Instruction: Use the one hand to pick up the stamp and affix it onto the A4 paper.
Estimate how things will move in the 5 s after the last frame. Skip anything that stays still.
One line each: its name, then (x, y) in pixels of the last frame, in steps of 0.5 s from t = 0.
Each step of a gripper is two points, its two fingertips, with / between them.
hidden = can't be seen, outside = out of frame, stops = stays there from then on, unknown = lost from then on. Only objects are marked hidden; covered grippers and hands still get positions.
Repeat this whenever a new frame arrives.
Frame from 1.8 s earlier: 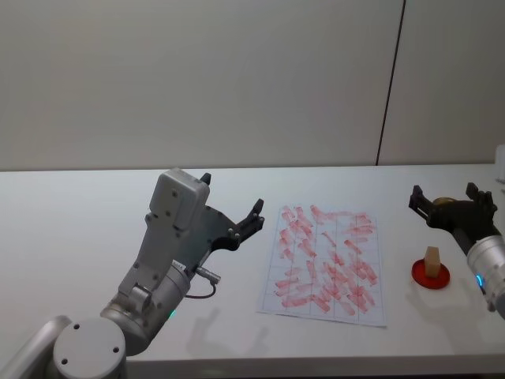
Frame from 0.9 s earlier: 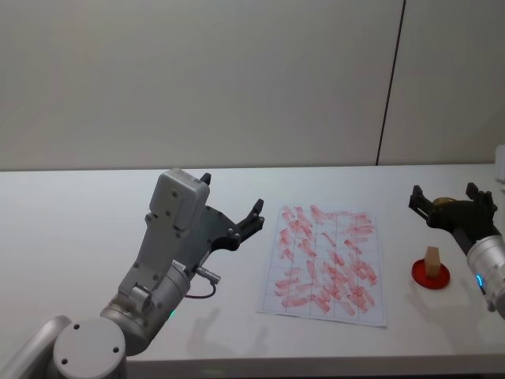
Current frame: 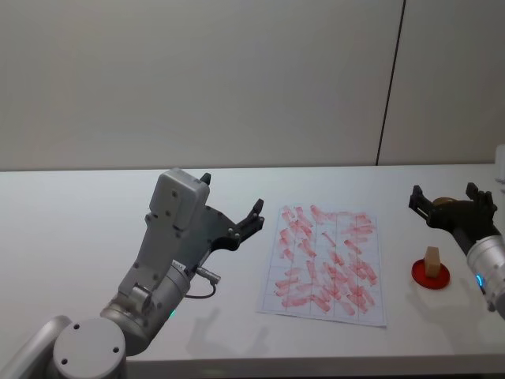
wooden stamp: (432, 261) (432, 261) (430, 261) (429, 261) (431, 261) (433, 261) (434, 260) (431, 253) (412, 241) (375, 246) (370, 258)
robot's right gripper: (411, 189)/(461, 185) (413, 190)/(463, 187) (420, 204)/(469, 204) (420, 225)/(467, 228) (411, 246)/(455, 249) (416, 257)/(441, 259) (424, 258)/(435, 259) (423, 249)/(433, 250) (403, 235)/(413, 236) (366, 244)/(376, 244) (357, 260)/(367, 260)

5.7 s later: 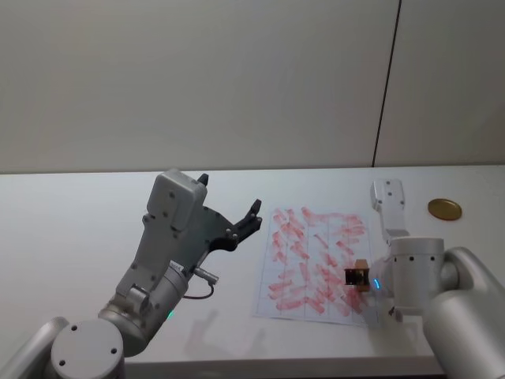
wooden stamp: (362, 275) (362, 277) (362, 280) (364, 266) (373, 230) (402, 229) (431, 228) (440, 245) (435, 250) (433, 257) (432, 262)
robot's right gripper: (355, 277)/(365, 277) (352, 284)/(362, 283) (352, 286)/(362, 285) (354, 274)/(364, 274) (359, 219)/(370, 220) (385, 199)/(395, 200) (421, 221)/(432, 223) (430, 246)/(440, 247) (426, 252)/(436, 253) (424, 251)/(435, 253) (417, 253)/(442, 258)

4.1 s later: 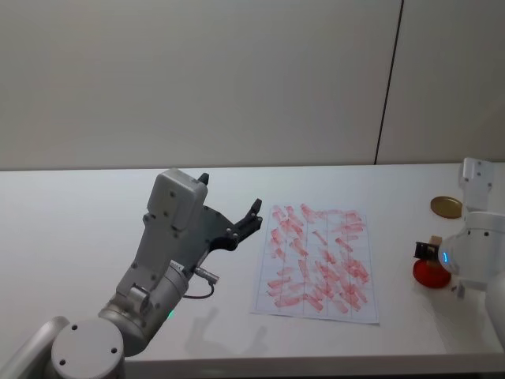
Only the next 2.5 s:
wooden stamp: (434, 251) (433, 258) (433, 262) stops
robot's right gripper: (425, 251)/(436, 253) (424, 252)/(435, 254) (415, 252)/(445, 258) (410, 230)/(455, 239) (412, 205)/(459, 211) (413, 188)/(463, 189)

